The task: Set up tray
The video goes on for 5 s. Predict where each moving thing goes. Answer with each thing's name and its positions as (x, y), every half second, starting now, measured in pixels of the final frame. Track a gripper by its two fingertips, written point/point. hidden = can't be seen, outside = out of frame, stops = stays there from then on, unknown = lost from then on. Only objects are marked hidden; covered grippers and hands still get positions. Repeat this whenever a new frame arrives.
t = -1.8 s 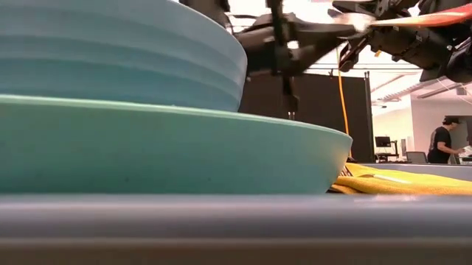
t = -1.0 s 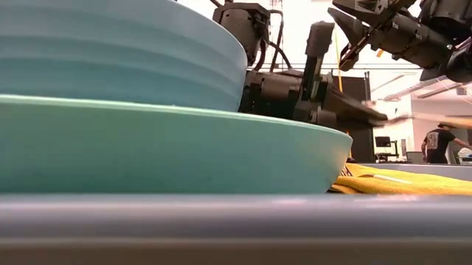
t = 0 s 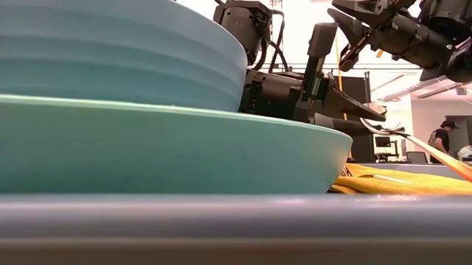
spoon with orange handle: (420, 144) (417, 151) (414, 157) (411, 164) (406, 170) (412, 172) stops
robot's left gripper: (381, 119)/(385, 110) (378, 127)/(388, 103) (374, 139)/(392, 98) (366, 150)/(390, 108) (361, 155)/(387, 120) (371, 151)/(399, 116) (367, 148)/(393, 111) (358, 95)/(380, 59) (251, 87)/(264, 74) (171, 83)/(163, 61) (155, 83)/(145, 65)
robot's right gripper: outside/(328, 2) outside/(329, 2) outside/(329, 2) outside/(329, 2) outside/(328, 3) outside/(328, 3) outside/(328, 3) (328, 10)/(325, 16) (323, 22)/(322, 24) (409, 48)/(409, 50) (431, 43)/(431, 45)

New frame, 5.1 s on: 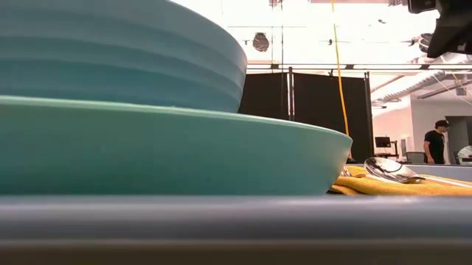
knife with yellow handle: hidden hidden hidden hidden hidden hidden hidden (459, 161) (435, 145) (423, 145) (424, 154)
robot's left gripper: (152, 91)/(143, 75) (127, 90)/(117, 75) (123, 82)/(109, 65) (124, 79)/(110, 60) stops
robot's right gripper: (430, 40)/(430, 42) outside outside outside outside outside outside outside outside outside (471, 139)/outside

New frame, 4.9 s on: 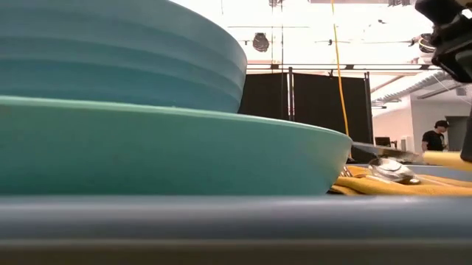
spoon with orange handle: (414, 176) (414, 177) (412, 177) (401, 177) (398, 177) (396, 176) (392, 176) stops
knife with yellow handle: (422, 156) (438, 144) (450, 165) (447, 175) (445, 180) (439, 181) (434, 180) stops
robot's right gripper: outside outside outside outside outside outside outside (451, 158)/outside outside/(388, 8) (447, 37)/(433, 58) (424, 101)/(415, 113)

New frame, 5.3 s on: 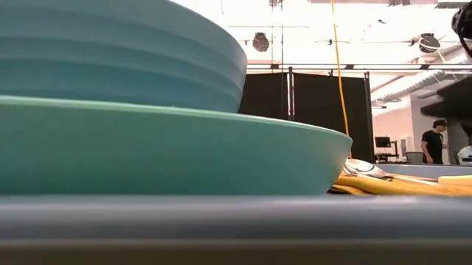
robot's right gripper: (440, 92)/(424, 106) (441, 10)/(401, 32) (409, 17)/(383, 34) (402, 37)/(382, 49) stops

